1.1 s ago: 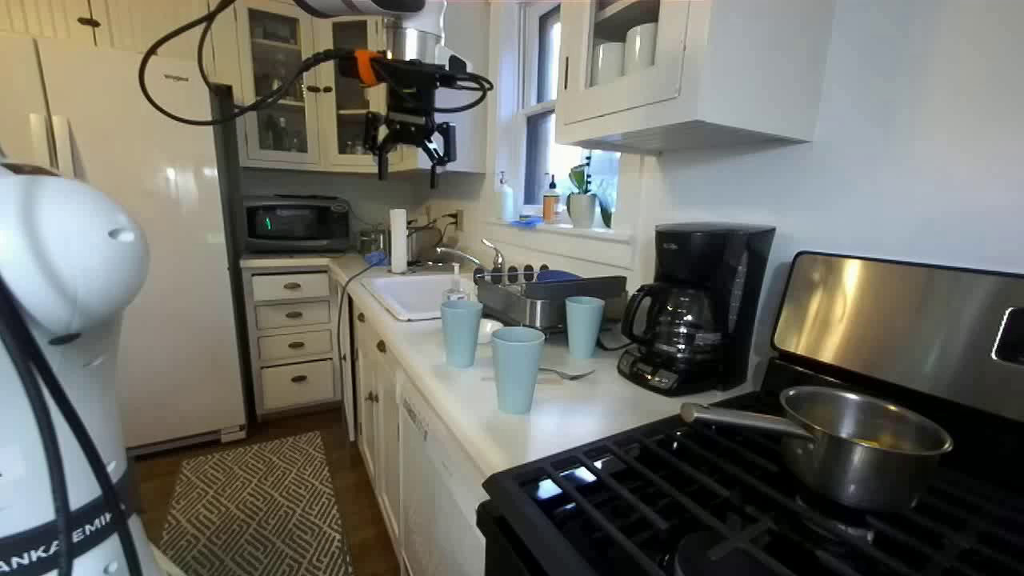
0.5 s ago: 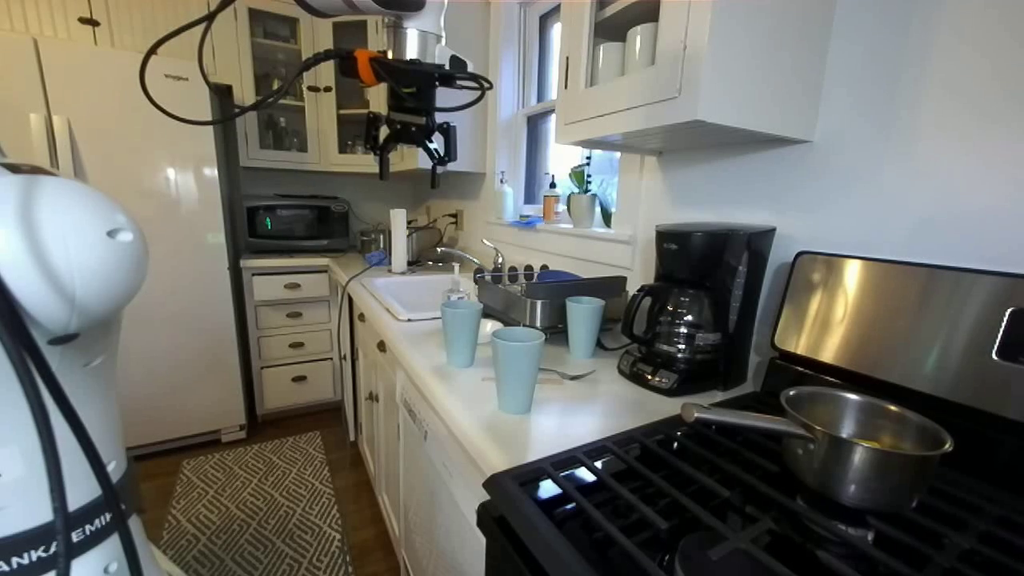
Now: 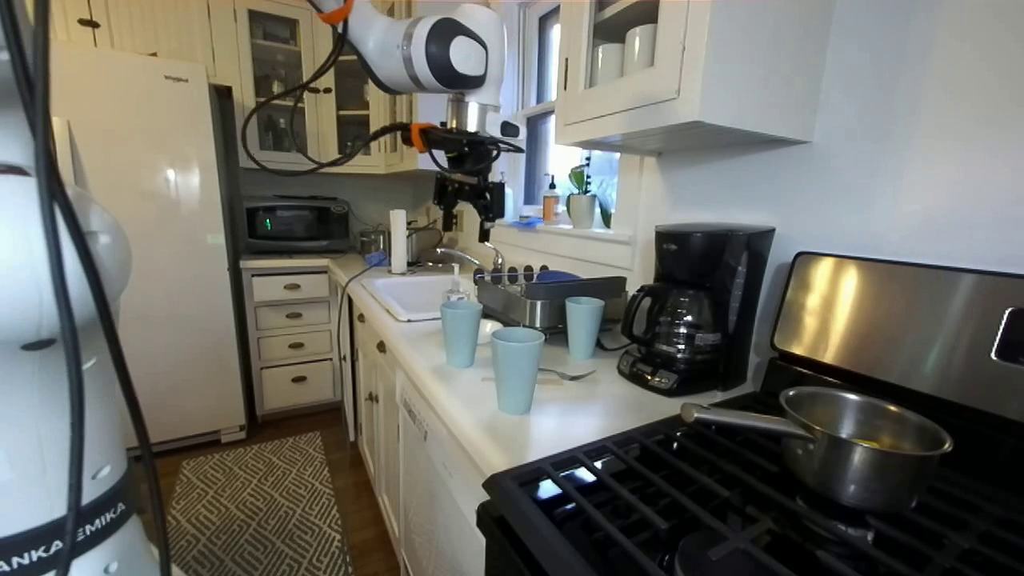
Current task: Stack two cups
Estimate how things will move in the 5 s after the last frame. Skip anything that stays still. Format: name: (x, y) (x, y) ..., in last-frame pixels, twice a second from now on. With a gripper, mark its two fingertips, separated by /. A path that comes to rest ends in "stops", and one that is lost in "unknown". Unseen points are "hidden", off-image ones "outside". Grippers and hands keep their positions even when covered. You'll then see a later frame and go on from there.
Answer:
light blue cup: (584, 326) (584, 326) (584, 326) (584, 326) (584, 326) (584, 326) (584, 326) (585, 323) (587, 309) (566, 291) (514, 245)
gripper: (484, 240)/(450, 231) (514, 276)/(493, 264) (528, 293)/(516, 278) (538, 292)/(526, 277) (559, 311)/(555, 292) (575, 319)/(579, 297) (578, 323)/(583, 304) (583, 319)/(585, 311) (590, 298)/(590, 297) (579, 279)/(579, 278) (530, 224)/(530, 223)

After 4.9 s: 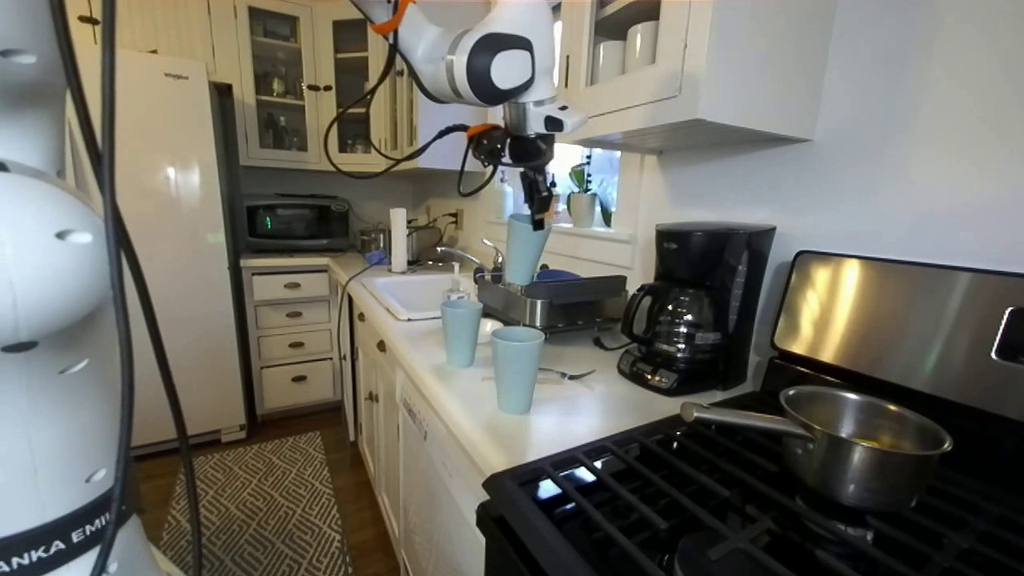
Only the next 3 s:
light blue cup: (525, 250) (468, 242) (454, 266) (457, 291) (460, 316) stops
gripper: (540, 231)/(540, 230) (474, 213)/(474, 213) (470, 231)/(469, 231) (473, 243)/(472, 243) (478, 254)/(472, 252) (496, 250)/(479, 243) (506, 268)/(491, 268)

